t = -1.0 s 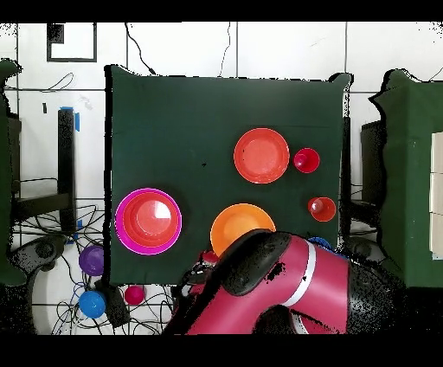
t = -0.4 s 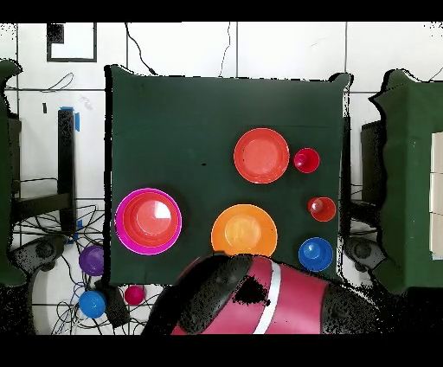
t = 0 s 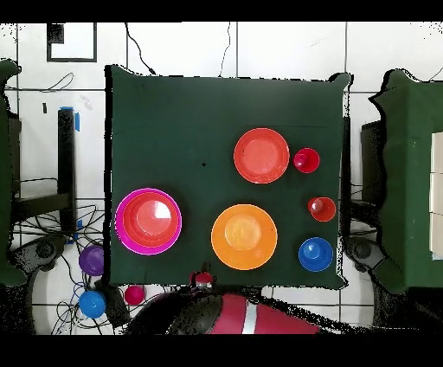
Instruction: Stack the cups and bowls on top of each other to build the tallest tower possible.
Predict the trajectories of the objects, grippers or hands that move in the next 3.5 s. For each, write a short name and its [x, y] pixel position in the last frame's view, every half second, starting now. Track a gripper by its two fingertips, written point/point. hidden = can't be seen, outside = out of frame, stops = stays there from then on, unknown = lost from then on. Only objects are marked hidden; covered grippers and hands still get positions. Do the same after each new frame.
gripper: [208, 266]/[207, 277] [199, 266]/[202, 276] [201, 245]/[208, 253] [208, 222]/[219, 227] [216, 217]/[230, 220] [233, 217]/[247, 220] [238, 215]/[252, 218] [243, 213]/[257, 216]

